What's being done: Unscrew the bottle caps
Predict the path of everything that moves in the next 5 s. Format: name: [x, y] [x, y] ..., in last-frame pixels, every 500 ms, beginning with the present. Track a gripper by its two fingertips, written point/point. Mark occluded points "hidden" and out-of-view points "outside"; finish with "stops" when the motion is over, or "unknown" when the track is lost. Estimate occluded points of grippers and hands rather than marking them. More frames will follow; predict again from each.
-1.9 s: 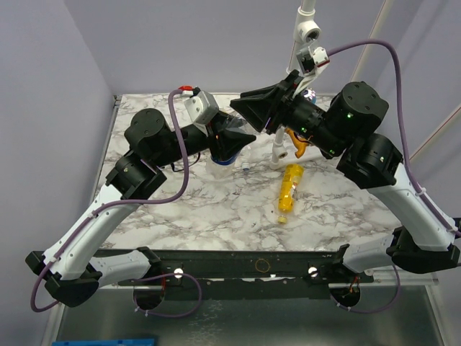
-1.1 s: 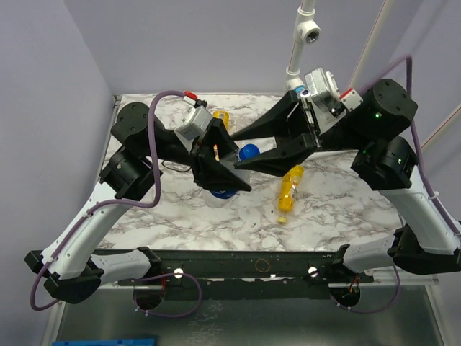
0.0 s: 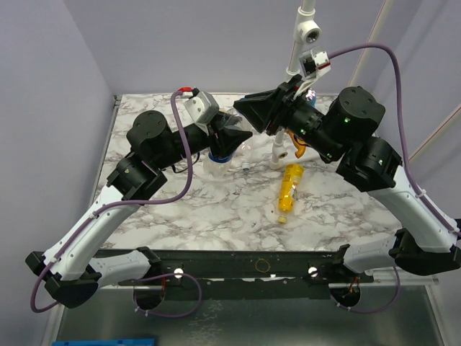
clear bottle with blue label: [224, 144] [225, 148] [226, 169] [226, 165] [224, 140] [225, 147] [230, 176] [227, 169] [221, 164] [220, 162] [221, 157]
blue bottle cap: [244, 103] [245, 110] [247, 141] [249, 157] hidden [246, 121] [252, 153] [249, 159] [246, 167] [245, 168] [246, 159]
robot's left gripper: [245, 120]/[252, 131] [249, 127]/[254, 139] [255, 172]/[250, 187] [256, 156]/[255, 171] [245, 125]/[251, 139] [246, 125]/[252, 137] [259, 169]/[255, 183] [256, 164]/[254, 179] [249, 160]/[248, 177] [249, 156]/[248, 172] [247, 148]/[248, 164]
robot's right gripper: [237, 101]/[244, 97] [236, 111]/[242, 104] [246, 164]/[244, 151] [236, 143]/[247, 104] [230, 112]/[242, 101] [234, 110]/[240, 104] [243, 159]/[243, 158] [251, 173]/[251, 126] [244, 148]/[258, 112] [256, 145]/[269, 106] [240, 148]/[253, 112]

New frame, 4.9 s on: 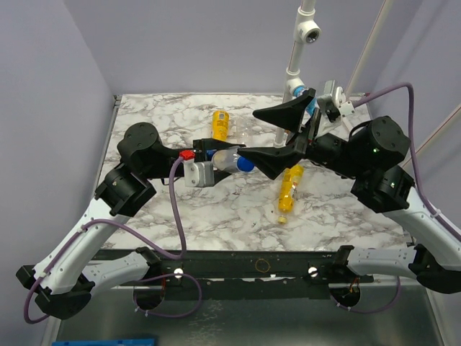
clear bottle with blue label: [220, 159] [223, 148] [224, 142] [224, 142] [227, 146] [227, 169] [227, 176] [225, 149] [225, 139] [226, 139] [230, 153]
blue bottle cap: [246, 164] [247, 138] hidden [247, 116] [247, 114] [248, 144] [248, 159] [248, 135] hidden [251, 111] [251, 123]
robot's left gripper: [247, 150]/[248, 166] [246, 131]/[251, 145] [245, 128]/[251, 141] [247, 128]/[253, 141] [249, 125]/[255, 137] [258, 163]/[255, 178] [256, 177]/[250, 193] [251, 134]/[254, 149] [247, 123]/[252, 138] [249, 122]/[255, 135] [252, 126]/[258, 139]
robot's right gripper: [239, 148]/[252, 112] [224, 134]/[243, 107] [236, 115]/[248, 102] [233, 114]/[239, 107] [231, 111]/[237, 103] [234, 159]/[232, 144] [239, 183]/[229, 149] [248, 128]/[264, 97] [230, 113]/[247, 94] [234, 110]/[246, 98] [238, 108]/[243, 102]

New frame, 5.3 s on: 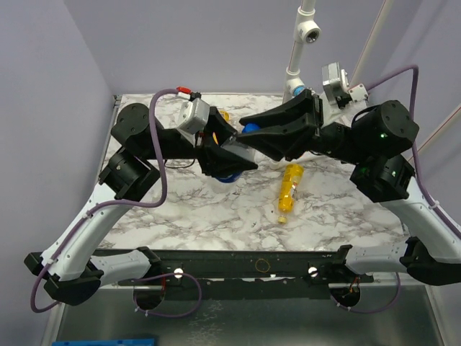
clear bottle with blue label: [232, 163] [228, 182] [230, 160] [230, 147] [230, 147] [231, 175] [230, 164] [229, 152] [229, 146] [234, 165] [234, 149]
blue bottle cap: [251, 132] [249, 156] hidden hidden hidden [253, 142] hidden hidden hidden [260, 145] hidden
robot's left gripper: [259, 148]/[258, 164] [254, 183]/[246, 198] [257, 132]/[260, 145] [254, 123]/[260, 135] [255, 125]/[260, 137] [261, 160]/[257, 175] [259, 165]/[255, 180] [252, 121]/[258, 134] [252, 120]/[258, 132] [260, 174]/[255, 188] [257, 131]/[263, 143]
robot's right gripper: [238, 134]/[239, 123] [241, 182]/[230, 156] [241, 98]/[260, 74] [233, 99]/[243, 90] [236, 99]/[242, 93] [240, 145]/[238, 133] [234, 148]/[234, 106] [228, 102]/[243, 87] [236, 101]/[242, 95] [240, 162]/[239, 148] [223, 105]/[249, 86]

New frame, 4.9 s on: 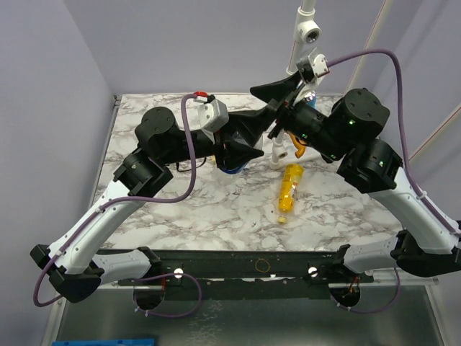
clear bottle with blue label: [236, 153] [226, 142] [225, 147] [228, 160] [229, 169] [225, 146] [228, 153] [230, 176] [227, 151] [225, 145] [227, 160]
blue bottle cap: hidden hidden hidden hidden [250, 156] hidden [250, 126] [253, 154] hidden hidden [249, 134]
robot's left gripper: [260, 137]/[264, 150] [248, 120]/[256, 131] [244, 119]/[252, 129] [255, 157]/[255, 173] [257, 155]/[257, 169] [246, 121]/[253, 133] [248, 126]/[254, 138] [257, 178]/[253, 193] [253, 132]/[258, 145] [247, 122]/[254, 134] [258, 151]/[259, 165]
robot's right gripper: [225, 113]/[249, 89] [221, 99]/[245, 87] [228, 94]/[236, 90] [227, 144]/[228, 133] [236, 128]/[253, 98] [229, 103]/[247, 92] [232, 110]/[238, 104] [237, 170]/[236, 141] [230, 110]/[255, 91] [241, 102]/[247, 97] [245, 134]/[248, 124]

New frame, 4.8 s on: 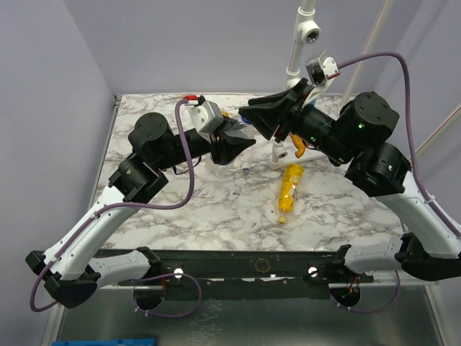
clear bottle with blue label: [226, 147] [228, 181] [231, 167] [226, 150] [230, 159] [230, 180] [227, 159] [226, 149] [228, 156] [233, 175] [232, 167]
blue bottle cap: [247, 117] [251, 161] [256, 154] hidden [254, 138] [254, 161] hidden hidden [251, 127] [257, 154] [256, 151]
robot's left gripper: [250, 127]/[256, 139] [256, 181]/[251, 195] [253, 139]/[258, 152] [247, 124]/[254, 136] [253, 137]/[257, 150] [257, 179]/[253, 193] [254, 144]/[258, 157] [248, 127]/[254, 139] [252, 136]/[256, 149] [260, 171]/[257, 185] [258, 157]/[259, 171]
robot's right gripper: [240, 108]/[247, 102] [243, 162]/[243, 150] [237, 116]/[261, 94] [236, 108]/[252, 98] [240, 119]/[245, 112] [246, 165]/[247, 148] [233, 124]/[256, 104] [235, 117]/[253, 104] [234, 121]/[241, 114] [243, 158]/[245, 147] [246, 131]/[267, 103]

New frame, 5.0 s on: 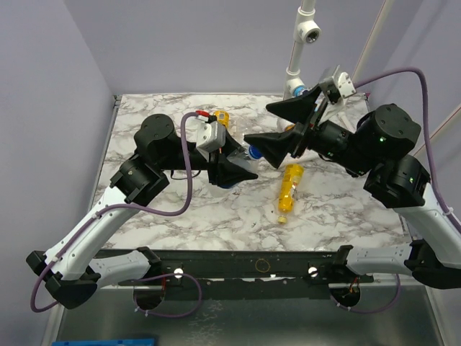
clear bottle with blue label: [232, 169] [226, 147] [223, 153] [227, 185] [228, 159] [220, 142] [224, 155] [226, 174] [223, 191] [211, 187] [211, 174]
blue bottle cap: [256, 151] hidden hidden [249, 167] [249, 136] hidden hidden [246, 140] [258, 143] hidden hidden
robot's left gripper: [258, 160]/[259, 174] [246, 126]/[253, 137] [243, 128]/[250, 139] [253, 179]/[249, 194] [252, 147]/[255, 161] [237, 118]/[246, 129] [237, 118]/[245, 128] [253, 182]/[248, 196] [249, 184]/[247, 198] [227, 181]/[230, 192] [226, 167]/[231, 177]
robot's right gripper: [245, 134]/[265, 106] [227, 113]/[247, 100] [230, 107]/[237, 102] [239, 166]/[239, 155] [238, 120]/[262, 100] [226, 102]/[241, 95] [228, 96]/[234, 93] [236, 151]/[237, 140] [253, 144]/[257, 136] [297, 188]/[303, 189] [314, 191]/[319, 195]

